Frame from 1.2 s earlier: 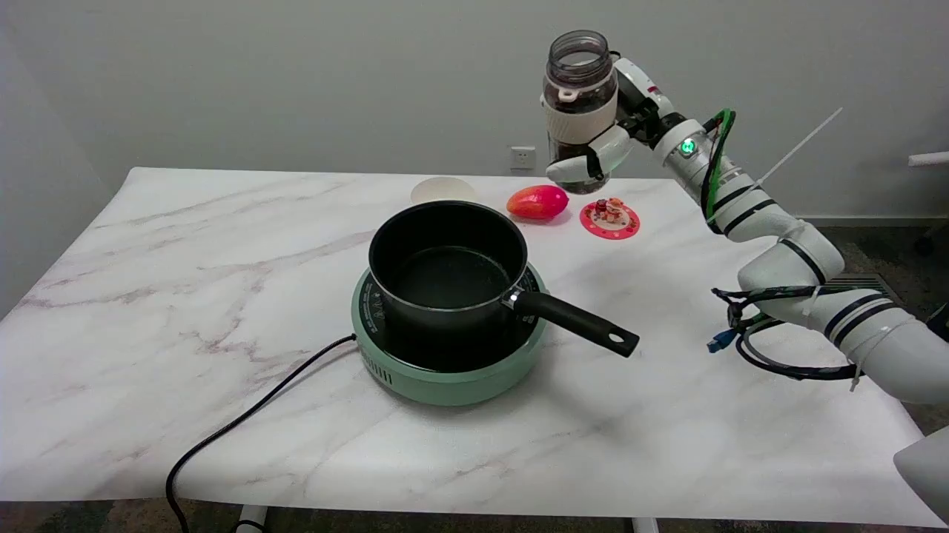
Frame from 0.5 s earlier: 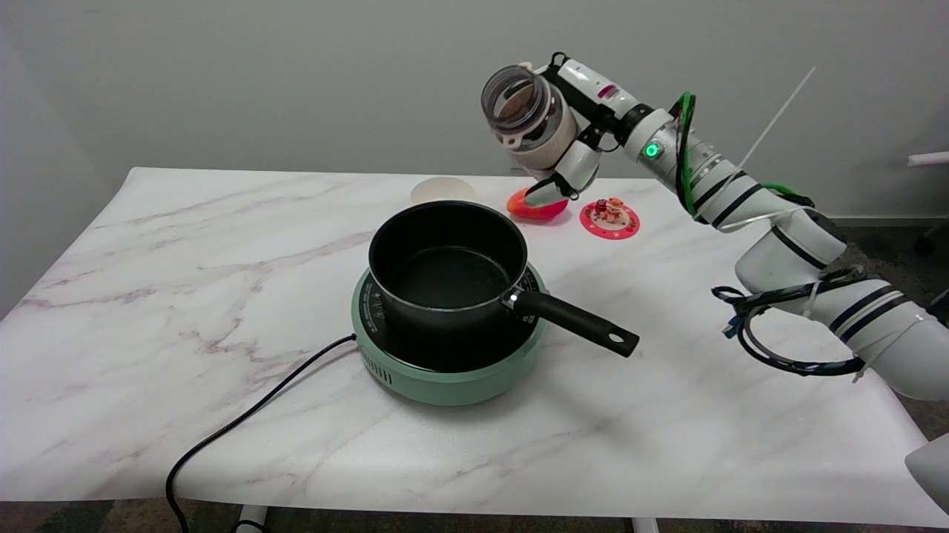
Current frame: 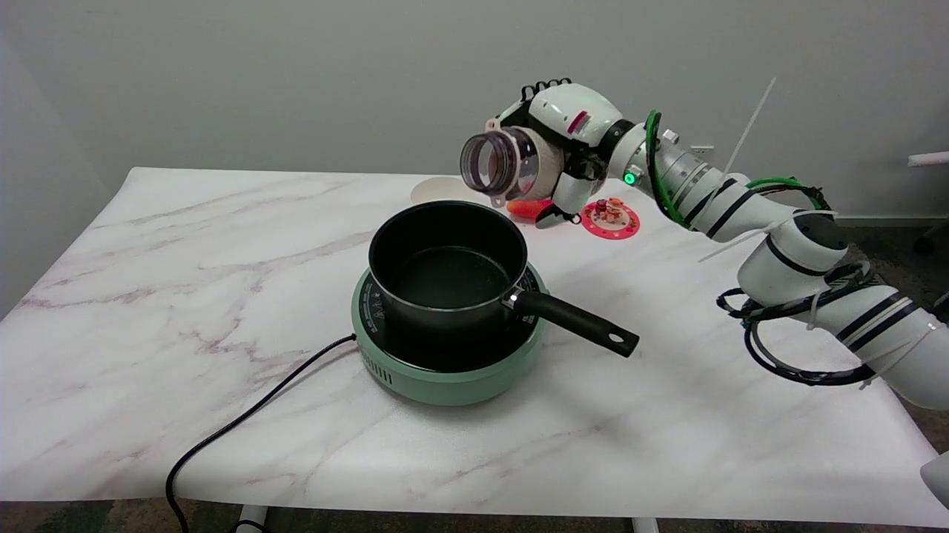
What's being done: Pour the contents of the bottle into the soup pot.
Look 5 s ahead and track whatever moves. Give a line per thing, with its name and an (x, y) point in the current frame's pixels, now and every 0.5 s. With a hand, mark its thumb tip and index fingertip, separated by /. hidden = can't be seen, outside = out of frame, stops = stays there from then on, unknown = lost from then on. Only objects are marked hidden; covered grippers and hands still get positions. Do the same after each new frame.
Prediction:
clear bottle with beige sleeve: (532, 161) (540, 176) (538, 163) (536, 150) (533, 144) (529, 143) (527, 143) (529, 142) (528, 137) (519, 132) (515, 129)
white five-fingered robot hand: (540, 221)/(494, 139) (565, 221)/(501, 154) (568, 206)/(496, 145) (571, 191)/(490, 135) (570, 184)/(485, 133) (566, 182)/(479, 135) (564, 181)/(477, 137) (566, 180)/(478, 137) (564, 175)/(475, 134) (554, 171)/(466, 132) (549, 169)/(461, 130)

